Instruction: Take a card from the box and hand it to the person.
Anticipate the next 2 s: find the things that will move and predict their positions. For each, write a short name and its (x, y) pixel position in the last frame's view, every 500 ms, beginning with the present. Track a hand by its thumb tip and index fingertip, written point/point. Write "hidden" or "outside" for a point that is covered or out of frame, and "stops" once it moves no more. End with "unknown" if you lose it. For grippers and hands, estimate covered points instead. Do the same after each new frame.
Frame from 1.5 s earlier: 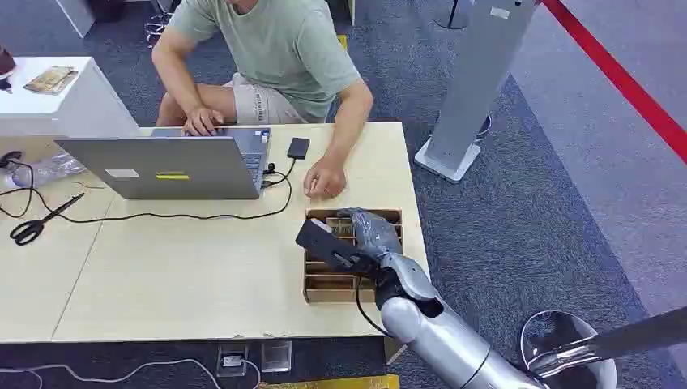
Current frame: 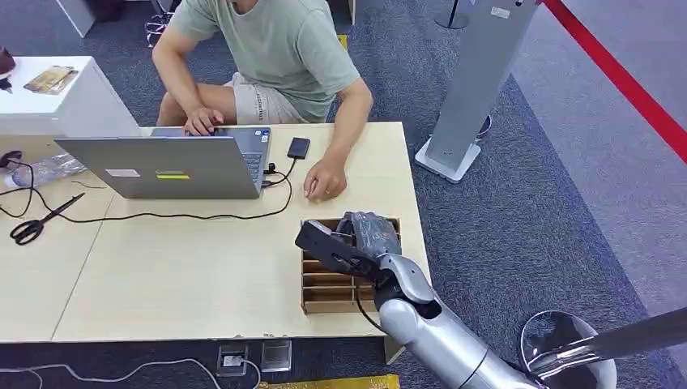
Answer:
small printed card: hidden hidden (362, 191) (335, 129) (286, 122)
five-fingered robot hand: (341, 240)/(338, 229) (353, 225)/(345, 212) (362, 201)/(351, 186) (362, 149)/(358, 132) (369, 156)/(372, 116)
human hand on the left: (222, 120)/(213, 132) (210, 103)/(199, 117) (201, 89)/(189, 105) (203, 87)/(192, 103) (207, 84)/(200, 96)
human hand on the right: (306, 191)/(311, 199) (331, 179)/(346, 187) (351, 163)/(372, 172) (337, 133)/(347, 144) (289, 119)/(289, 129)

